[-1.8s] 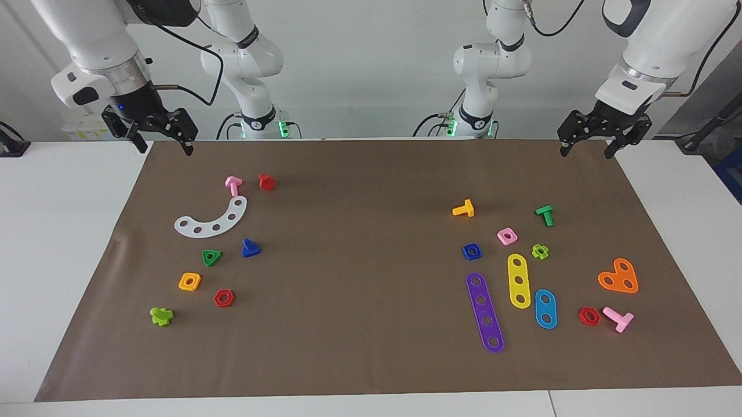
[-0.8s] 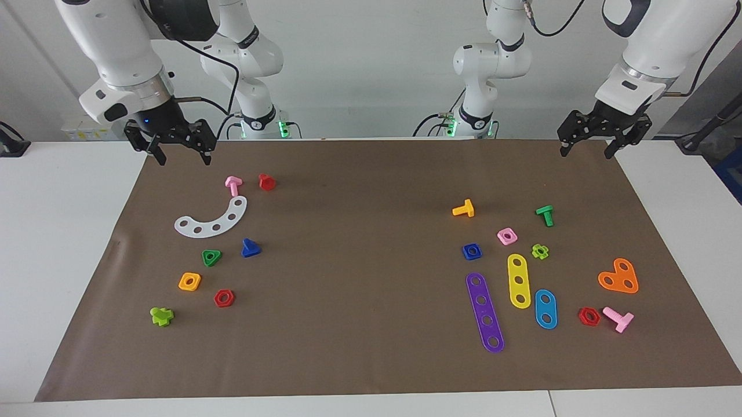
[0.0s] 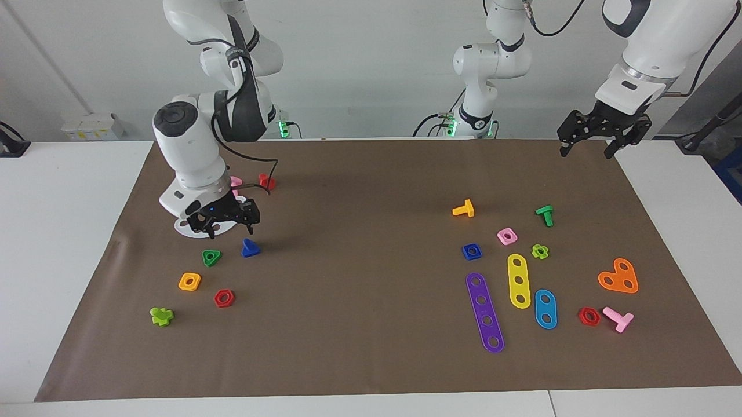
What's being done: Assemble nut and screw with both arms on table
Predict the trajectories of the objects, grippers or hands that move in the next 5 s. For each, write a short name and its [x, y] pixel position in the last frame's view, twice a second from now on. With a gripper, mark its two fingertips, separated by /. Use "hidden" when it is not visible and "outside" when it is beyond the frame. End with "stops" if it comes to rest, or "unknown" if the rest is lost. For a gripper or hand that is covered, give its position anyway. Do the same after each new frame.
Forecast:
blue triangular-head screw: [250, 248] [250, 248] [250, 248] [250, 248] [250, 248] [250, 248] [258, 244] [293, 233] [347, 226] [372, 229] [373, 232]
robot's right gripper: [221, 239]/[255, 234] [232, 241]/[261, 237] [235, 244]/[258, 240] [240, 245]/[255, 243] [241, 248]/[256, 246] [246, 248]/[252, 247] [245, 246]/[252, 245] [292, 233]/[299, 232] [358, 224]/[365, 223] [370, 229]/[376, 229] [370, 232]/[376, 232]

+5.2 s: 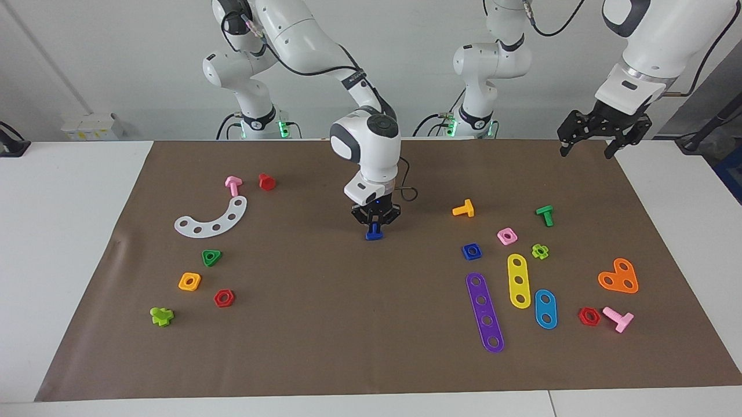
blue square nut: [472, 251] [472, 251] [472, 251] [472, 251] [472, 251] [472, 251] [472, 251] [472, 251] [471, 251] [455, 245] [438, 240]
robot's left gripper: [566, 152]/[608, 154] [566, 152]/[608, 154] [566, 152]/[608, 153] [562, 154]/[604, 155] [532, 179]/[572, 181] [490, 219]/[526, 220] [469, 242]/[501, 242] [461, 255]/[491, 254] [464, 254]/[486, 253] [467, 249]/[483, 248] [444, 246]/[460, 245]
robot's right gripper: [368, 232]/[377, 232] [344, 228]/[377, 230] [272, 219]/[309, 224] [192, 179]/[231, 185] [154, 150]/[195, 155] stops

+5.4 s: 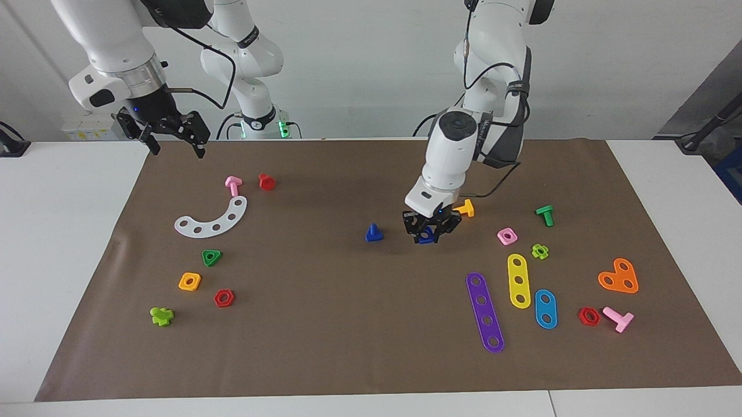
blue square nut: [425, 235] [384, 224] [378, 225] [375, 224] [374, 222] [373, 219] [373, 221] [373, 227] stops
robot's left gripper: [399, 233]/[416, 233] [375, 226]/[391, 227] [371, 230]/[387, 231] [367, 228]/[383, 228] [367, 225]/[383, 225] [365, 224]/[380, 224] [366, 225]/[382, 225] [368, 227]/[383, 227] [362, 225]/[392, 225] [392, 219]/[425, 218] [463, 216]/[499, 218]

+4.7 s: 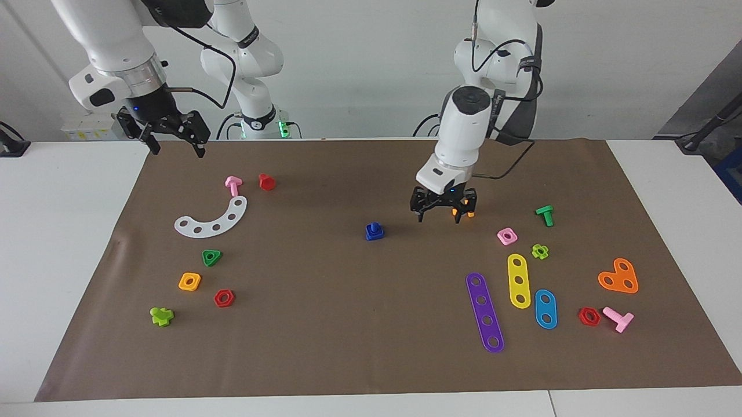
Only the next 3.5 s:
robot's left gripper: [424, 218]/[458, 219] [496, 212]/[532, 216] [552, 190]/[592, 193] [570, 160]/[614, 162] [571, 155]/[615, 157] [567, 151]/[610, 154] [565, 151]/[608, 154] [561, 149]/[603, 151]

